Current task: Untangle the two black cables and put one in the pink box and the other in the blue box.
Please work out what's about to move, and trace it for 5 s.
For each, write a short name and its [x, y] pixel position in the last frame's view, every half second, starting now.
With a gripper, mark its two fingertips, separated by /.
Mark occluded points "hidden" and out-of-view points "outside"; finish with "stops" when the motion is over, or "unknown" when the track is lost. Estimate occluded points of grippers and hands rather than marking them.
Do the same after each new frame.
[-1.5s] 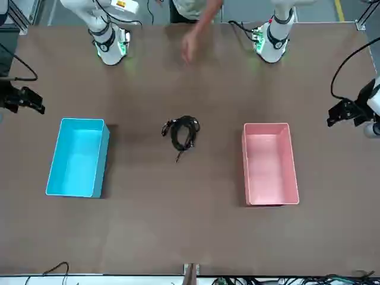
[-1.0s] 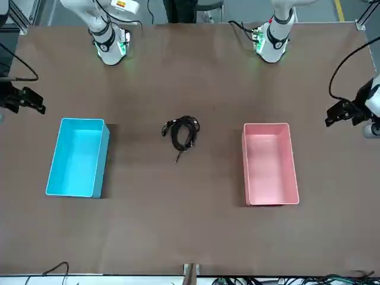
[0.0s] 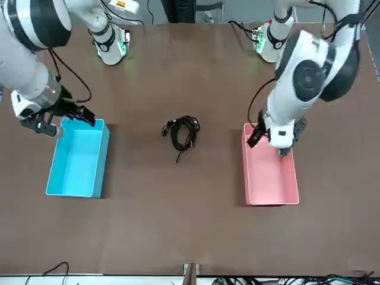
thick coiled black cable: [185, 134] [185, 134] [185, 134] [185, 134] [185, 134] [185, 136] [184, 133] [183, 129] [182, 125] [181, 124] [179, 120]
thin looped black cable: [180, 126] [180, 126] [180, 126] [180, 126] [180, 126] [180, 128] [179, 126] [178, 123] [177, 119] [176, 118] [175, 114]
left gripper: [93, 126]/[95, 120] [110, 127]/[112, 121] [127, 127]/[130, 122] [132, 127]/[135, 121] [132, 127]/[135, 121] [132, 127]/[135, 121] [140, 126]/[144, 120] [150, 124]/[154, 119] [160, 126]/[164, 121] [156, 126]/[161, 121] [157, 125]/[162, 120]
right gripper: [252, 148]/[248, 142] [229, 151]/[224, 148] [205, 155]/[201, 155] [196, 156]/[191, 156] [191, 155]/[187, 156] [192, 155]/[187, 156] [191, 152]/[187, 152] [190, 147]/[186, 148] [190, 142]/[185, 142] [190, 141]/[185, 142] [189, 137]/[184, 138]

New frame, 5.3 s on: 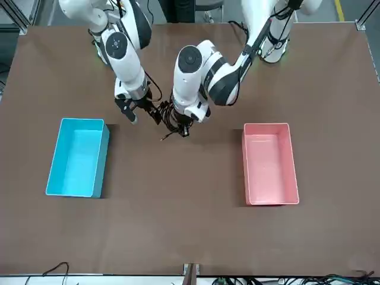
thick coiled black cable: [178, 118] [178, 119] [179, 122] [182, 124] [191, 130] [227, 148] [267, 149] [270, 152] [268, 160] [267, 167] [267, 167]
thin looped black cable: [175, 112] [174, 111] [167, 109] [152, 106] [129, 105] [81, 109] [71, 124] [76, 141] [80, 155] [84, 166] [84, 166]
left gripper: [158, 125]/[163, 119] [158, 119]/[162, 114] [149, 116]/[153, 112] [131, 116]/[135, 113] [106, 119]/[110, 116] [58, 129]/[61, 124] [51, 145]/[54, 140] [59, 162]/[61, 157] [65, 169]/[66, 162] [69, 173]/[70, 164] [64, 168]/[65, 160]
right gripper: [188, 135]/[184, 137] [189, 137]/[185, 138] [191, 139]/[187, 140] [195, 142]/[191, 143] [204, 150]/[200, 151] [240, 174]/[236, 176] [281, 179]/[277, 179] [281, 179]/[276, 179] [286, 172]/[280, 172] [291, 160]/[284, 158] [294, 135]/[289, 131]

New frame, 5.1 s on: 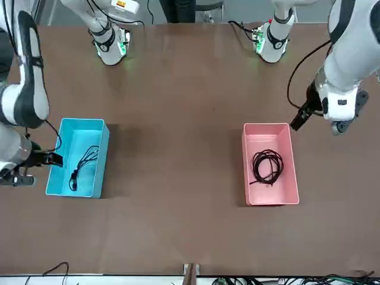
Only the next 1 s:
left gripper: [62, 166]/[63, 159] [40, 135]/[42, 129] [40, 120]/[42, 115]
right gripper: [296, 131]/[290, 125] [297, 114]/[295, 106] [306, 119]/[303, 112]

